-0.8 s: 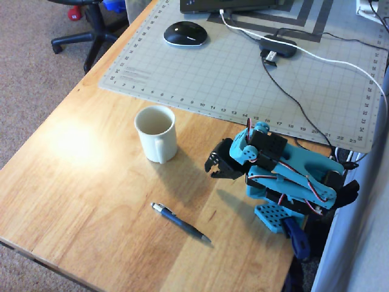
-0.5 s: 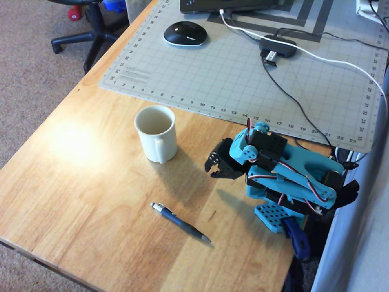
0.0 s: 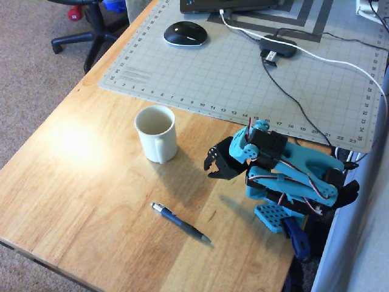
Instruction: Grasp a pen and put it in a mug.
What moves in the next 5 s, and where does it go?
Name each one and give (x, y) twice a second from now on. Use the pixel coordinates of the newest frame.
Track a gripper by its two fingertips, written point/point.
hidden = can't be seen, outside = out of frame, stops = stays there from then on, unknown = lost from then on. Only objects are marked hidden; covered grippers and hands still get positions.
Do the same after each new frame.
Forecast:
blue pen: (181, 223) (181, 223) (181, 223) (182, 222) (179, 214) (171, 196) (162, 178) (148, 148) (149, 105) (151, 103) (152, 118)
gripper: (209, 174)/(208, 173) (196, 185)/(195, 177) (179, 212)/(187, 199) (179, 229)/(187, 215) (178, 230)/(183, 222) (175, 224)/(176, 222) (166, 189)/(165, 188) (144, 152)/(144, 150) (142, 96)/(143, 95) (149, 110)/(150, 109) (149, 116)/(153, 111)

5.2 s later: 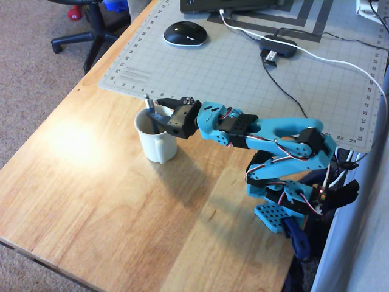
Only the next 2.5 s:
gripper: (146, 111)/(152, 103) (148, 110)/(150, 101) (183, 137)/(183, 136) (207, 159)/(207, 158) (214, 171)/(213, 171) (214, 171)/(213, 171)

